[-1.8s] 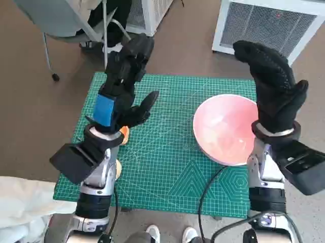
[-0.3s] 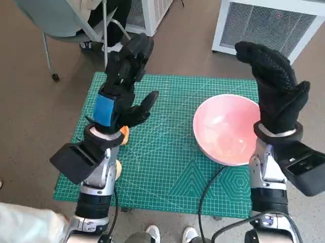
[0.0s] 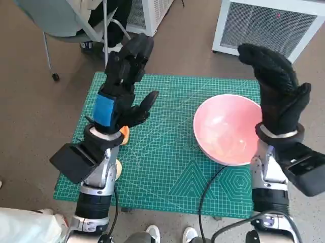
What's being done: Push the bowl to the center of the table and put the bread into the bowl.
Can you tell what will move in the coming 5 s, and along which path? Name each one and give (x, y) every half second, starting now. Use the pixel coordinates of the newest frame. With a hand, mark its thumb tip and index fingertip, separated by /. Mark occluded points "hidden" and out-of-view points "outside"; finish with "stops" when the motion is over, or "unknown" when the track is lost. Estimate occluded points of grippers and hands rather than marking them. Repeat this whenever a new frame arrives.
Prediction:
pink bowl: (233, 130) (233, 130) (233, 130) (233, 130) (233, 130) (218, 123) (206, 123) (193, 123) stops
hand on the left: (157, 92)/(151, 39) (155, 94)/(150, 43) (150, 94)/(145, 46) (148, 94)/(144, 47) (145, 96)/(140, 50) (137, 99)/(133, 50) (131, 101)/(124, 52) (125, 102)/(115, 54) (104, 114)/(95, 66) (97, 122)/(98, 79) (102, 132)/(110, 92)
hand on the right: (308, 85)/(239, 48) (324, 96)/(286, 57) (324, 114)/(319, 83) (323, 117)/(297, 105) (292, 116)/(272, 109) (272, 105)/(253, 100) (258, 98)/(239, 95) (243, 91)/(224, 90) (267, 77)/(239, 72) (287, 76)/(240, 50) (292, 89)/(233, 53)

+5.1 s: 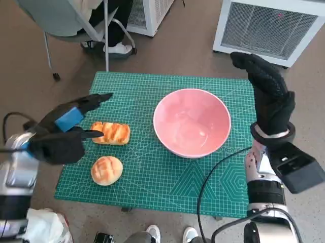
long striped bread: (109, 133) (109, 133) (109, 133) (111, 128) (115, 114) (119, 101) (135, 90) (169, 85) (176, 103) (184, 121) (187, 126)
hand on the left: (103, 134)/(112, 95) (106, 137)/(116, 102) (109, 140)/(119, 109) (112, 138)/(123, 108) (115, 126)/(127, 96) (118, 114)/(131, 84) (133, 105)/(148, 76) (166, 101)/(185, 72) (171, 109)/(193, 79) (177, 118)/(202, 85) (153, 125)/(178, 84)
hand on the right: (292, 93)/(232, 55) (292, 94)/(231, 56) (292, 96)/(230, 57) (291, 97)/(230, 58) (291, 97)/(231, 58) (291, 98)/(231, 59) (290, 98)/(231, 59) (289, 98)/(230, 59) (292, 99)/(233, 59) (296, 101)/(236, 59) (296, 102)/(235, 60)

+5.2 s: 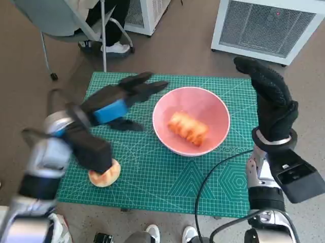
long striped bread: (188, 128) (195, 122) stops
round bread bun: (106, 171) (106, 171) (106, 171) (106, 171) (106, 168) (108, 160) (117, 129) (160, 100) (190, 104) (186, 118) (182, 126)
hand on the left: (143, 128)/(168, 84) (96, 161)/(117, 116) (99, 171)/(119, 130) (102, 181)/(121, 143) (105, 184)/(122, 150) (110, 174)/(123, 148) (116, 145)/(132, 116) (159, 117)/(178, 88) (188, 120)/(209, 95) (184, 129)/(209, 99) (193, 109)/(208, 60)
hand on the right: (296, 102)/(235, 60) (297, 103)/(237, 61) (295, 102)/(234, 61) (293, 100)/(232, 61) (292, 99)/(231, 61) (292, 100)/(231, 61) (294, 99)/(232, 60) (293, 97)/(231, 59) (294, 97)/(232, 58) (299, 98)/(237, 58) (305, 92)/(242, 52)

